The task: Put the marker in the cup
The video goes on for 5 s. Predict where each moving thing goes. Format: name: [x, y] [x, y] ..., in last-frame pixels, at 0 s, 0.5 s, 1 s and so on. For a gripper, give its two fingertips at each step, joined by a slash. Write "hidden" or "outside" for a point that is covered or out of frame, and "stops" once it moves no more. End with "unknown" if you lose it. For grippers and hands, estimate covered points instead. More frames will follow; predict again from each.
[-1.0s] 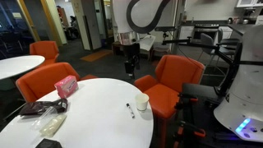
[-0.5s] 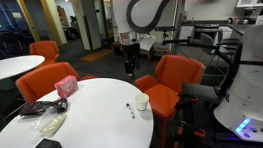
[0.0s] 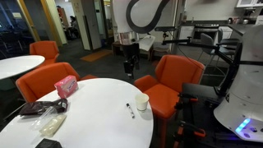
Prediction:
black and white marker: [130, 111] [130, 111] [130, 111] [130, 111] [130, 111] [130, 111] [130, 110] [129, 109] [128, 107] [127, 100] [127, 93]
gripper: [137, 70]/[132, 78] [132, 76]/[122, 84] [129, 87]/[119, 94] [130, 93]/[120, 99] [134, 99]/[123, 104] [134, 102]/[123, 107] [133, 103]/[123, 108] [130, 105]/[126, 107] [125, 102]/[123, 103] [121, 90]/[119, 91] [125, 85]/[122, 86]

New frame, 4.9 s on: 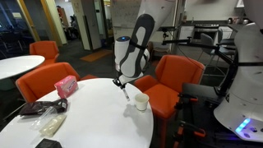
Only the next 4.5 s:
black and white marker: [126, 94] [129, 90] [133, 86] [139, 89] [142, 93] hidden hidden hidden [145, 102] [145, 102]
gripper: [124, 87]/[121, 88] [129, 82]/[127, 83] [131, 77]/[128, 78] [140, 80]/[138, 81] [145, 79]/[142, 80] [145, 82]/[142, 83] [142, 84]/[139, 84] [143, 85]/[132, 86] [137, 79]/[124, 82] [133, 77]/[120, 81]

